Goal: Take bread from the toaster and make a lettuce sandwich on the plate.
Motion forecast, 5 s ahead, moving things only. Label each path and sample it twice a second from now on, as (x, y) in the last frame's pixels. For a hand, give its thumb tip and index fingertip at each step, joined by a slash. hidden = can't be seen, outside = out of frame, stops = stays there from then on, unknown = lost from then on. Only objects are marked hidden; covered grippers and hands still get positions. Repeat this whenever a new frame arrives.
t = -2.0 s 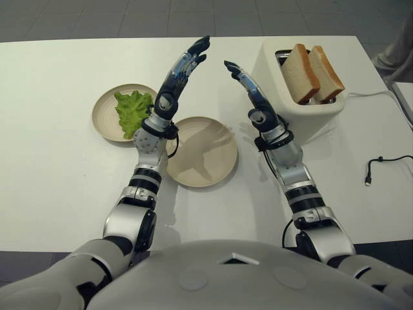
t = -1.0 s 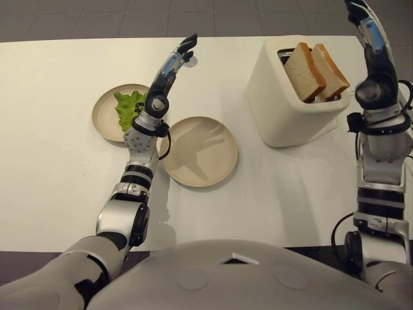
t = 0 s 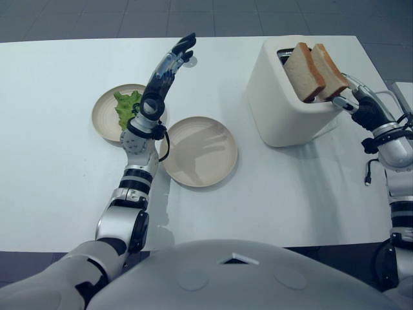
slice of white bread: (325, 74) (314, 73) (318, 72) (329, 53) (358, 9) (226, 118) (203, 144) (201, 138) (204, 143) stops
slice of white bread: (304, 74) (294, 74) (297, 74) (306, 76) stops
green lettuce leaf: (134, 113) (134, 113) (134, 113) (134, 113) (134, 113) (139, 113) (142, 112) (146, 112) (166, 116) (204, 128) (210, 137)
round beige plate: (199, 152) (199, 152) (199, 152) (199, 152) (199, 152) (199, 152) (200, 151) (202, 142) stops
left robot hand: (149, 107)/(195, 39) (151, 108)/(197, 42) (156, 110)/(201, 45) (154, 108)/(185, 44) (134, 118)/(125, 88) (134, 123)/(128, 100) (131, 121)/(133, 102) (133, 117)/(137, 101) (152, 116)/(157, 102) (188, 127)/(195, 110) (193, 135)/(200, 112)
right robot hand: (334, 100)/(340, 75) (332, 93)/(331, 60) (318, 94)/(329, 64) (338, 60)/(356, 38) (396, 23)/(405, 5) (241, 115)/(239, 97) (215, 145)/(225, 127) (219, 135)/(226, 120) (236, 124)/(230, 113) (240, 121)/(230, 110) (241, 123)/(229, 111)

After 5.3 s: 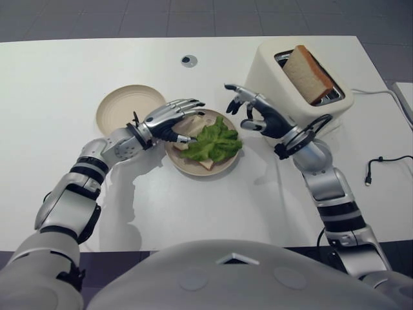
slice of white bread: (203, 143) (203, 143) (203, 143) (203, 143) (203, 143) (203, 143) (202, 143) (199, 156) (199, 157) (203, 153) (206, 150)
slice of white bread: (307, 76) (307, 76) (307, 76) (320, 59) (323, 47) (255, 103) (211, 134) (202, 144) (202, 146) (206, 142) (208, 139)
green lettuce leaf: (214, 143) (214, 143) (214, 143) (214, 143) (213, 143) (213, 143) (211, 143) (207, 155) (207, 156) (211, 152) (214, 149)
round beige plate: (202, 142) (202, 142) (202, 142) (202, 142) (202, 142) (202, 142) (202, 142) (198, 153) (198, 154) (202, 151) (205, 149)
left robot hand: (196, 139)/(204, 114) (192, 137)/(200, 107) (188, 136)/(195, 102) (186, 134)/(196, 97) (180, 132)/(199, 87) (149, 138)/(188, 78) (139, 143)/(189, 80) (168, 169)/(213, 125) (183, 192)/(220, 156) (176, 183)/(198, 160) (164, 198)/(177, 185)
right robot hand: (241, 124)/(228, 111) (285, 110)/(283, 83) (315, 99)/(324, 62) (325, 73)/(340, 44) (339, 45)/(357, 28) (265, 98)/(273, 80) (214, 125)/(220, 107) (208, 124)/(209, 116) (204, 109)/(219, 97) (236, 109)/(241, 97) (264, 153)/(254, 144)

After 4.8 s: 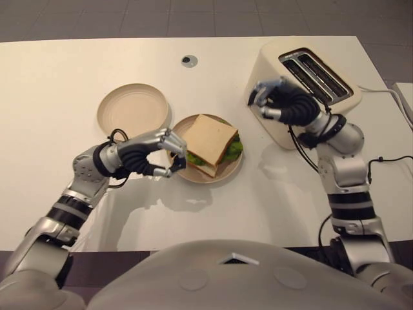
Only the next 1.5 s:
slice of white bread: (206, 150) (206, 150) (204, 112) (203, 101)
slice of white bread: (208, 139) (207, 139) (205, 103) (205, 92)
green lettuce leaf: (214, 149) (214, 149) (210, 111) (209, 99)
round beige plate: (205, 149) (205, 149) (203, 110) (202, 99)
left robot hand: (169, 174)/(182, 159) (157, 234)/(170, 223) (187, 155)/(193, 145) (147, 127)/(199, 83)
right robot hand: (261, 111)/(256, 102) (267, 217)/(252, 207) (216, 150)/(212, 140) (279, 101)/(249, 39)

